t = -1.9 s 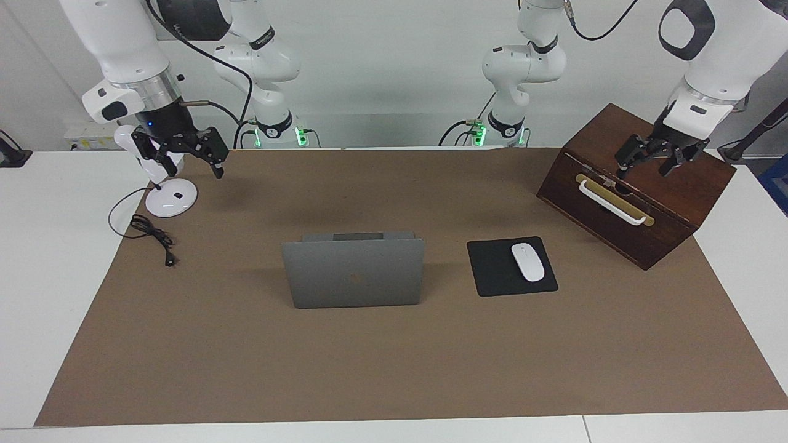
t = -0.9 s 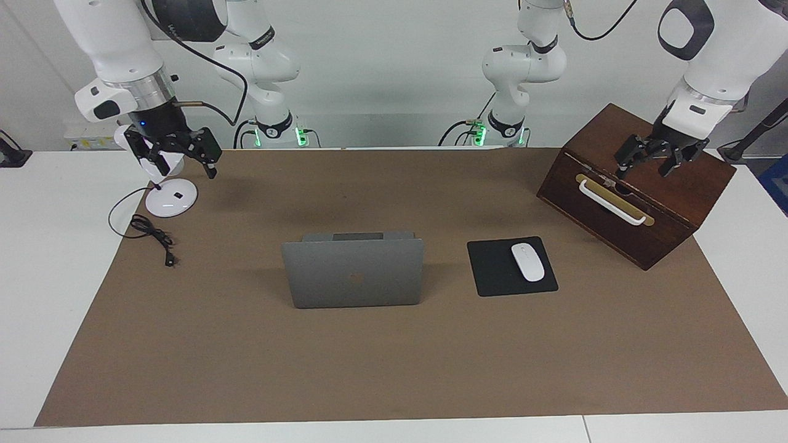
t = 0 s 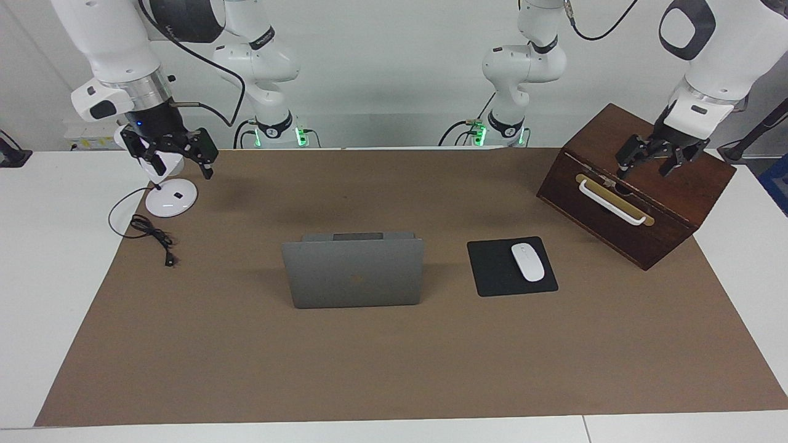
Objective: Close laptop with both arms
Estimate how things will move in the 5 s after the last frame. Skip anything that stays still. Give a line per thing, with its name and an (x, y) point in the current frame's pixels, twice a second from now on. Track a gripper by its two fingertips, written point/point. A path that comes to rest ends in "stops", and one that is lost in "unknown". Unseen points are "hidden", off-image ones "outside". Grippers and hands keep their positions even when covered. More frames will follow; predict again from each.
robot's left gripper: (624, 175)/(662, 172) (624, 176)/(660, 172) (637, 179)/(642, 178) (639, 180)/(640, 180) (638, 191)/(638, 191) (596, 223)/(596, 223) (539, 246)/(540, 246) (488, 247)/(489, 247) (455, 238)/(456, 238) (431, 234)/(431, 234) (410, 239)/(411, 239)
robot's right gripper: (164, 173)/(207, 176) (163, 173)/(207, 176) (161, 173)/(204, 177) (150, 174)/(194, 178) (141, 180)/(186, 184) (131, 188)/(177, 192) (130, 200)/(169, 203) (137, 232)/(140, 232) (130, 270)/(130, 270) (171, 320)/(172, 320) (278, 321)/(279, 321)

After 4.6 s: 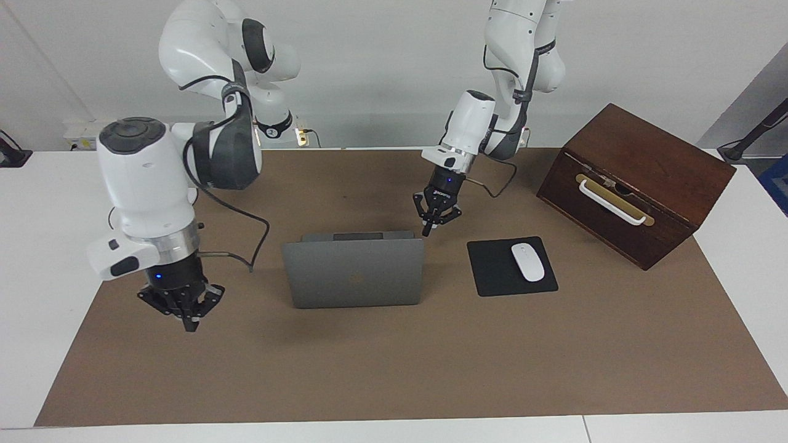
robot's left gripper: (425, 235)/(425, 236) (410, 240)/(410, 240) stops
robot's right gripper: (193, 327)/(193, 328) (307, 311)/(307, 311) (360, 288)/(360, 288) (365, 284)/(366, 284) (370, 260)/(370, 260) (366, 243)/(367, 243) (365, 243)/(365, 243) (362, 241)/(363, 242) (360, 238)/(360, 238) (356, 240)/(356, 240) (297, 226)/(297, 226)

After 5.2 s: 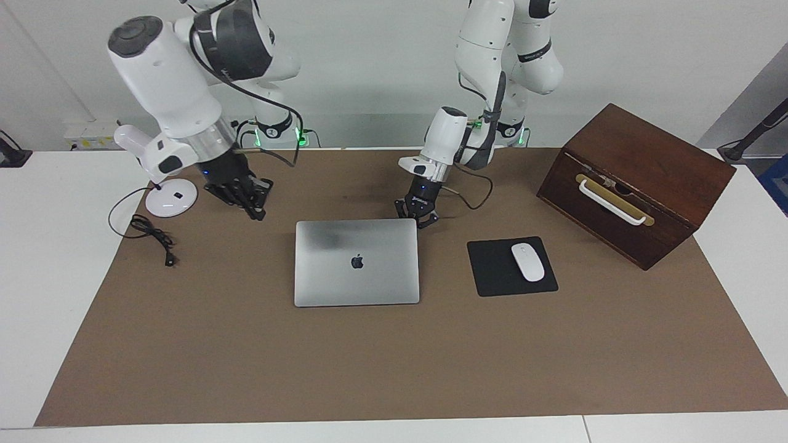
robot's left gripper: (406, 239)/(406, 239) (411, 241)/(411, 241) (418, 240)/(419, 240) (434, 219)/(434, 219) (464, 209)/(464, 209) (508, 189)/(508, 189) (564, 181)/(565, 181) (589, 175)/(618, 178) (609, 164)/(648, 166) (621, 165)/(662, 166) (614, 175)/(654, 176)
robot's right gripper: (255, 217)/(260, 218) (178, 194)/(220, 195) (167, 163)/(212, 165) (169, 164)/(214, 165) (168, 164)/(214, 163) (167, 164)/(214, 163) (167, 164)/(214, 163) (167, 165)/(214, 164) (163, 167)/(209, 166) stops

